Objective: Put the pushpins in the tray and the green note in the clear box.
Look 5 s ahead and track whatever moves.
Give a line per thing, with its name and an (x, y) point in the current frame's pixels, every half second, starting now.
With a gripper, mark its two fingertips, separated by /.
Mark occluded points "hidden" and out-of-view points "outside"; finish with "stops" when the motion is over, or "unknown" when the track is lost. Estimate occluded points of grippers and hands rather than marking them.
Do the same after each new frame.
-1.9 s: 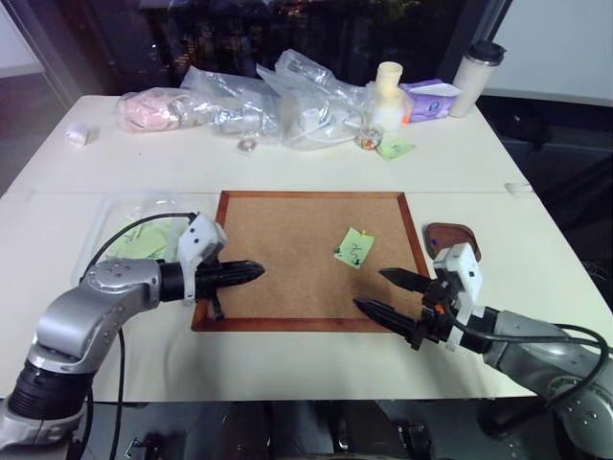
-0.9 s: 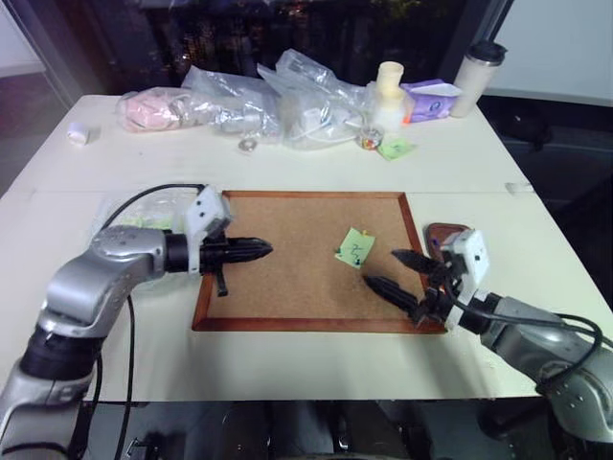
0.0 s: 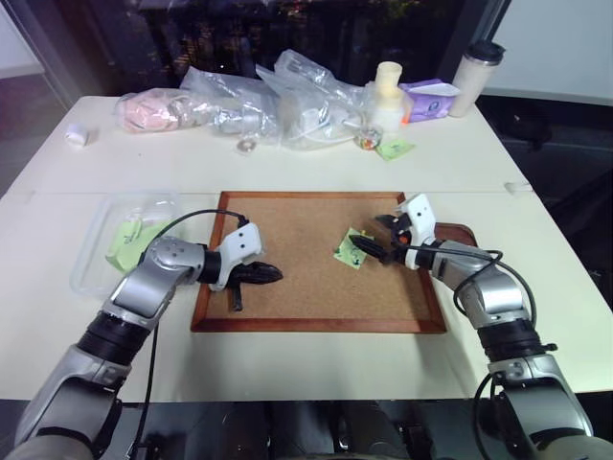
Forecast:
yellow pushpin: (363, 232) (360, 232) hidden hidden hidden (433, 247) (430, 247) (422, 247) (422, 247) (422, 247) hidden
right gripper: (349, 236)/(374, 218) (356, 229)/(361, 226) (390, 209)/(395, 206) (431, 207)/(435, 205) (448, 232)/(455, 229) (446, 233)/(482, 226) (437, 239)/(479, 228) (377, 260)/(409, 240) (341, 268)/(366, 248) (353, 262)/(356, 258) (363, 247)/(366, 243)

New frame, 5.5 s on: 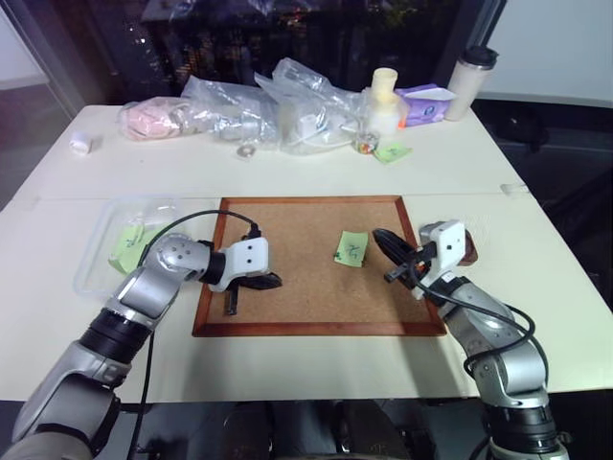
green paper note: (351, 249) (352, 249) (353, 249) (355, 249) (355, 249) (357, 244) (360, 231) (361, 228) (357, 237) (353, 245) (353, 247)
dark green pushpin: (336, 255) (337, 255) (338, 255) (339, 255) (340, 255) (339, 251) (340, 240) (343, 233) (347, 229) (352, 225) hidden
left gripper: (283, 284)/(281, 281) (283, 284)/(281, 281) (284, 284)/(282, 281) (285, 283)/(283, 280) (285, 283)/(284, 280) (285, 283)/(283, 280) (284, 285)/(282, 282) (294, 280)/(290, 275) (318, 265)/(310, 255) (341, 251)/(329, 235) (354, 241)/(343, 228)
right gripper: (373, 232)/(376, 229) (406, 228)/(424, 224) (428, 231)/(462, 225) (378, 242)/(414, 227) (328, 258)/(355, 238) (328, 255)/(339, 246) (335, 240)/(341, 234) (340, 231)/(345, 228) (344, 227)/(349, 224) (349, 224)/(353, 220) (352, 220)/(356, 217)

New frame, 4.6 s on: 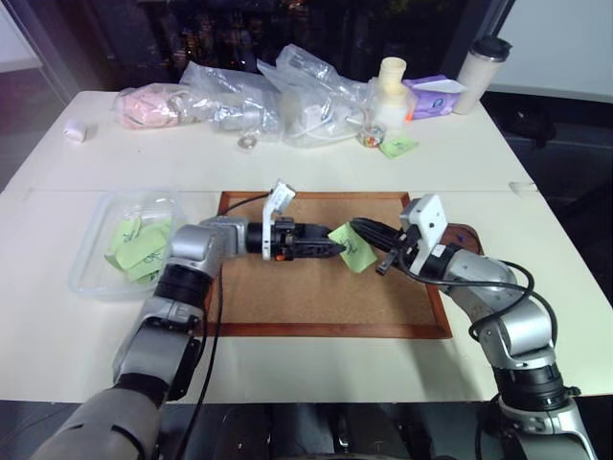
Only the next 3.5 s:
green paper note: (352, 247) (353, 247) (354, 246) (349, 234) (342, 212) (274, 222) (205, 232) (151, 241)
left gripper: (346, 248)/(333, 231) (355, 240)/(344, 229) (357, 236)/(351, 231) (353, 225)/(349, 221) (351, 204)/(346, 199) (274, 206)/(253, 202) (198, 209)/(160, 204) (133, 226)/(80, 221)
right gripper: (350, 223)/(353, 219) (353, 219)/(357, 216) (357, 215)/(362, 211) (403, 214)/(415, 210) (463, 238)/(493, 233) (411, 239)/(438, 222) (359, 241)/(382, 211) (311, 245)/(329, 206)

